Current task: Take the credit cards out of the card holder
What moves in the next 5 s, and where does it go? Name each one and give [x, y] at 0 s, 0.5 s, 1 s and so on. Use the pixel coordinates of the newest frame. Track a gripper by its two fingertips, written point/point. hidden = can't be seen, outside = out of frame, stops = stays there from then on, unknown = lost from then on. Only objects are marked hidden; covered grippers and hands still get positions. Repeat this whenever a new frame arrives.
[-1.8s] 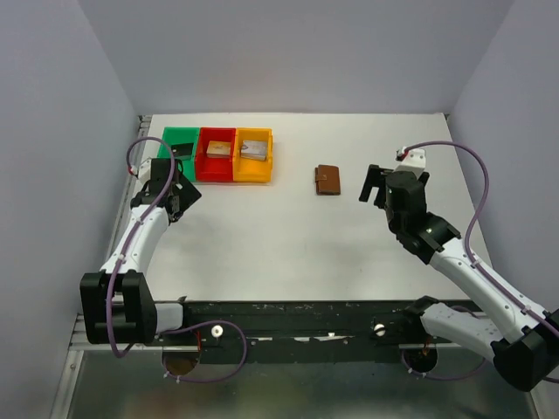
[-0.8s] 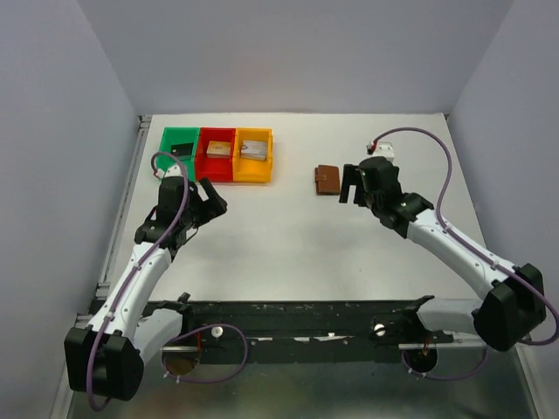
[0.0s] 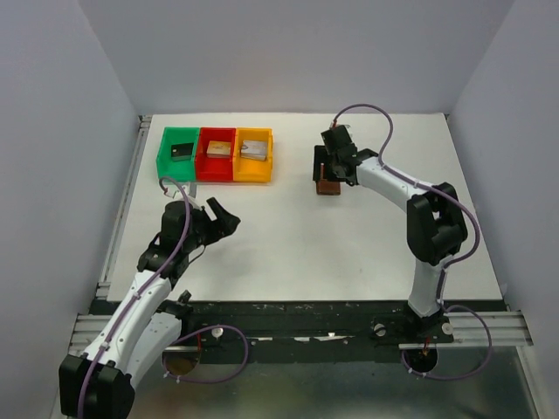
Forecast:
brown leather card holder: [328, 180] [328, 180] [328, 180] [330, 184] [334, 189] [318, 214] [314, 225] [311, 236] [310, 238] [313, 237] [305, 242]
robot's left gripper: [219, 226]/[238, 219] [221, 229]/[239, 221] [221, 229]/[240, 221] [221, 229]/[240, 221] [222, 230]/[241, 222] [228, 231]/[246, 223] [232, 235]/[249, 227] [230, 236]/[248, 228] [229, 242]/[247, 233] stops
robot's right gripper: [319, 176]/[342, 177] [318, 182]/[344, 182] [318, 186]/[342, 187] [320, 188]/[338, 187] [327, 195]/[343, 196] [314, 221]/[328, 220] [300, 235]/[322, 230] [295, 240]/[314, 232] [296, 244]/[315, 234] [303, 242]/[314, 235] [307, 238]/[310, 236]

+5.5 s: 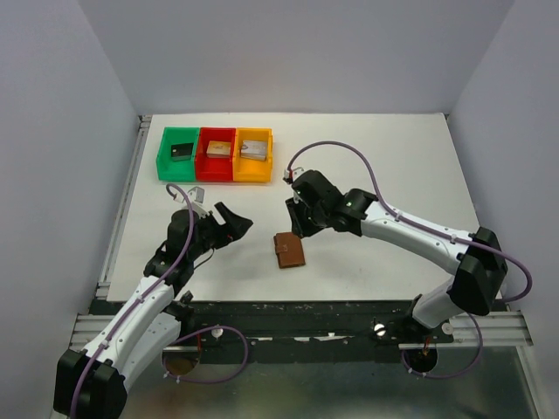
brown leather card holder: [289, 250] [289, 250] [289, 251] [289, 253] [296, 249] [292, 238] [295, 215] [286, 212] [283, 215] [282, 219] [281, 222]
robot's left gripper: [234, 228]/[251, 221] [226, 231]/[243, 222] [212, 242]/[227, 229] [211, 245]/[226, 232] [210, 246]/[225, 233] [217, 244]/[233, 231] [226, 221]/[243, 211] [239, 197]/[250, 200] [248, 199]/[252, 206] [258, 202]/[258, 211] [267, 205]/[267, 217]
robot's right gripper: [293, 231]/[300, 228] [271, 251]/[288, 239] [276, 260]/[296, 244] [278, 265]/[294, 251] [293, 256]/[293, 256] [295, 243]/[295, 243] [304, 216]/[304, 216] [297, 217]/[297, 217] [295, 219]/[295, 219] [297, 222]/[297, 222] [295, 226]/[295, 226]

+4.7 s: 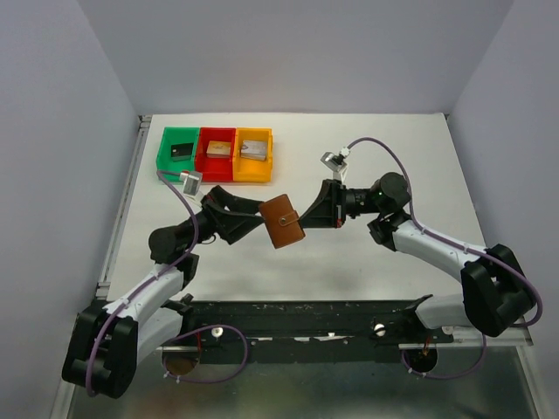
brown leather card holder: [282, 221] [280, 223] [279, 223] [274, 215] [269, 207] [271, 209] [275, 212] [277, 214] stops
robot's left gripper: [264, 203]/[263, 215] [269, 207]/[268, 216] [268, 211]/[268, 213] [265, 206]/[265, 206] [261, 194]/[261, 194] [264, 200]/[264, 200] [268, 202]/[268, 202] [271, 204]/[271, 204] stops
robot's right gripper: [296, 224]/[296, 224] [294, 225]/[294, 225] [294, 223]/[294, 222] [304, 218]/[312, 210] [301, 205]/[322, 194] [296, 210]/[317, 200] [287, 215]/[307, 205] [282, 218]/[301, 207] [275, 212]/[294, 202] [277, 212]/[293, 203] [279, 211]/[286, 207]

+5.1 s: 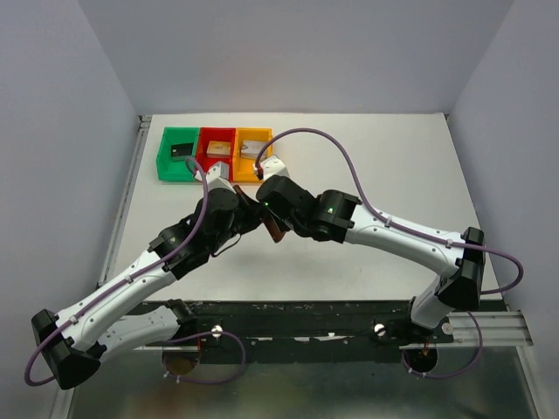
brown leather card holder: [274, 218] [274, 219] [273, 219] [272, 219] [269, 219] [264, 217] [259, 215] [279, 210] [284, 221] [282, 223] [284, 228]
robot's left gripper: [268, 208]/[268, 208] [267, 209]/[267, 209] [266, 210]/[266, 210] [264, 210]/[264, 210] [260, 210]/[260, 210] [260, 211]/[260, 211] [255, 210]/[255, 210] [271, 202]/[271, 202] [274, 209]/[274, 209] [272, 210]/[272, 210] [275, 216]/[275, 216]
robot's right gripper: [279, 212]/[284, 209] [280, 212]/[280, 212] [279, 212]/[279, 212] [279, 211]/[279, 211] [288, 207]/[288, 207] [300, 202]/[302, 201] [291, 216]/[304, 205] [278, 227]/[285, 218] [302, 212]/[309, 206] [302, 215]/[314, 204] [295, 216]/[303, 204]

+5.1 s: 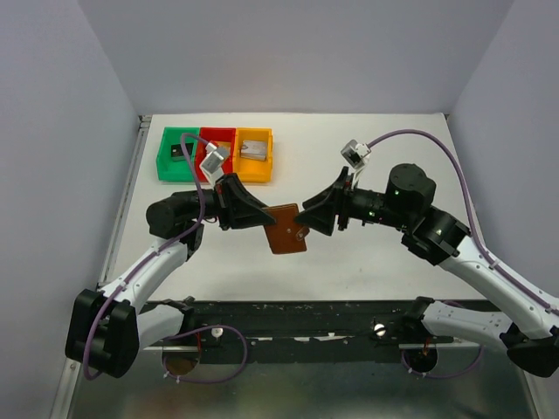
brown leather card holder: [285, 229] [285, 230] [285, 231] [286, 230] [286, 229] [291, 228] [299, 221] [296, 219] [293, 217] [287, 214] [282, 212]
robot's left gripper: [275, 216]/[275, 216] [276, 218]/[276, 218] [277, 219]/[277, 219] [277, 218]/[277, 218] [278, 215]/[278, 215] [282, 215]/[282, 215] [273, 186]/[277, 195] [256, 193]/[268, 193] [267, 196]/[278, 200] [248, 198]/[260, 206] [254, 200]/[263, 212]
robot's right gripper: [296, 215]/[304, 203] [302, 207]/[310, 197] [301, 211]/[307, 201] [297, 217]/[302, 207] [295, 219]/[296, 211] [298, 218]/[298, 218] [314, 209]/[314, 209] [320, 208]/[320, 208] [310, 210]/[310, 210] [307, 207]/[307, 207] [305, 208]/[305, 208]

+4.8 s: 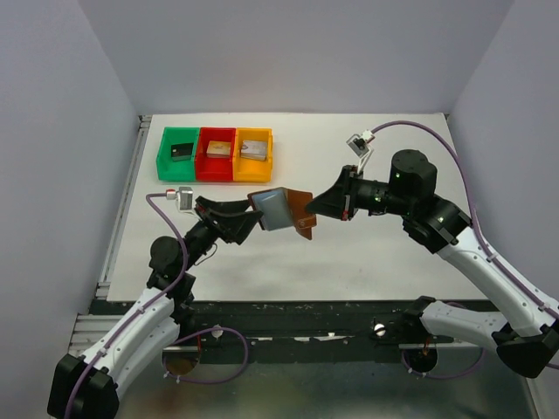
brown leather card holder: [282, 211] [281, 213] [286, 211] [291, 206] [298, 203] [296, 211] [298, 212] [294, 224] [293, 238] [294, 242] [294, 245]
robot's left gripper: [250, 200]/[261, 209] [259, 205]/[262, 217] [260, 213]/[260, 217] [264, 210]/[264, 210] [276, 198]/[276, 198] [278, 207]/[278, 207] [280, 208]/[280, 208] [276, 220]/[276, 220] [276, 235]/[276, 235] [279, 234]/[279, 234] [279, 239]/[279, 239]
robot's right gripper: [306, 205]/[306, 205] [306, 206]/[306, 206] [308, 205]/[308, 205] [307, 208]/[310, 205] [311, 207]/[326, 202] [312, 208]/[332, 200] [314, 207]/[335, 200] [333, 210]/[347, 206] [306, 227]/[306, 227] [291, 243]/[291, 243] [297, 255]/[297, 255]

